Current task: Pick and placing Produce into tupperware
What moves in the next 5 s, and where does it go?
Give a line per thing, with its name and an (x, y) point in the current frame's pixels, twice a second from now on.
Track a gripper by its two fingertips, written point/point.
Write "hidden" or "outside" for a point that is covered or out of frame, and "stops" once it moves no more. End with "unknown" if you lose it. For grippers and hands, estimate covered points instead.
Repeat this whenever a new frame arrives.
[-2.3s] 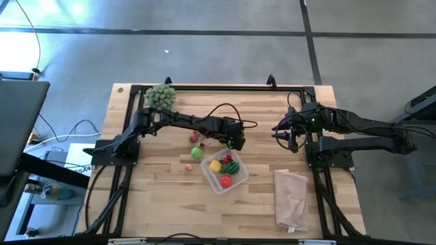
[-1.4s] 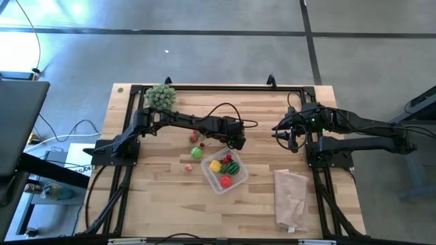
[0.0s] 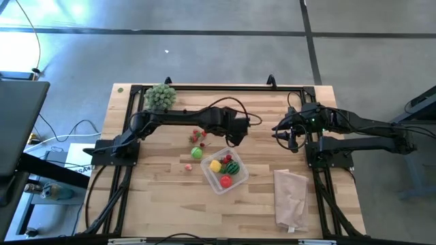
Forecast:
robot's left gripper: (220, 125)/(229, 130) (215, 140)/(223, 148) (216, 158)/(224, 165) (216, 161)/(224, 168) (214, 159)/(225, 168) (213, 156)/(223, 165) (206, 139)/(217, 149) (202, 119)/(212, 129) (201, 102)/(209, 113) (212, 106)/(218, 117) (210, 113)/(213, 125)

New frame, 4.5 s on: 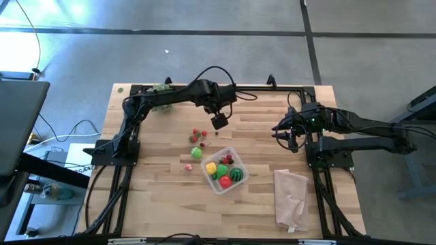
robot's left gripper: (212, 106)/(218, 117) (210, 113)/(213, 125) (211, 123)/(212, 134) (216, 121)/(215, 133) (216, 126)/(213, 137) (218, 130)/(216, 139) (218, 129)/(217, 137) (218, 130)/(218, 137) stops

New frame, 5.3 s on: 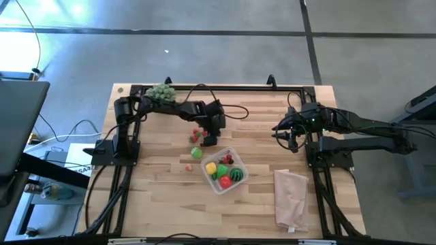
robot's left gripper: (220, 133)/(220, 135) (224, 137)/(224, 139) (226, 155)/(225, 157) (228, 157)/(227, 159) (228, 157)/(226, 161) (221, 150)/(219, 154) (207, 132)/(206, 137) (203, 125)/(203, 129) (205, 127)/(204, 134) stops

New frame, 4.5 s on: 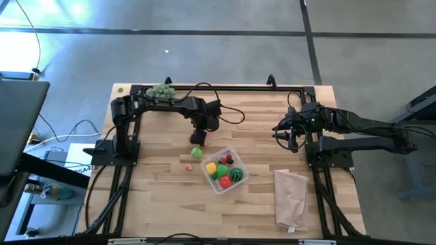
robot's left gripper: (206, 128)/(204, 135) (204, 129)/(203, 136) (206, 129)/(204, 136) (205, 130)/(204, 137) (205, 131)/(204, 136) (205, 131)/(204, 136) (205, 129)/(204, 133) (212, 131)/(211, 135) (228, 152)/(225, 157) (230, 156)/(228, 161) (229, 157)/(227, 161)

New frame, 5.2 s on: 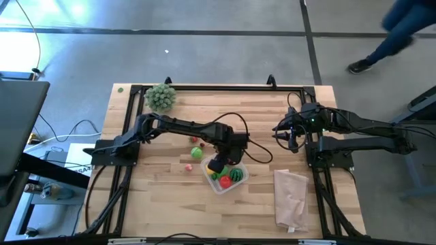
robot's left gripper: (229, 157)/(226, 162) (228, 155)/(224, 161) (212, 143)/(211, 148) (199, 128)/(199, 132) (190, 126)/(188, 130) (196, 122)/(193, 126) (195, 125)/(191, 128) (197, 128)/(193, 131) stops

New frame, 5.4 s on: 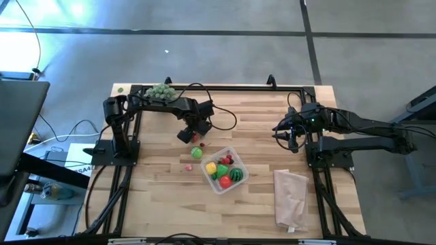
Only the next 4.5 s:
red toy strawberry: hidden hidden hidden hidden hidden hidden hidden hidden (222, 127) (228, 149)
robot's left gripper: (201, 127)/(195, 134) (200, 128)/(195, 134) (200, 127)/(195, 134) (199, 129)/(194, 135) (199, 129)/(194, 135) (198, 130)/(195, 134) (198, 130)/(196, 134) (203, 121)/(201, 125) (221, 127)/(219, 131) (228, 148)/(226, 153)

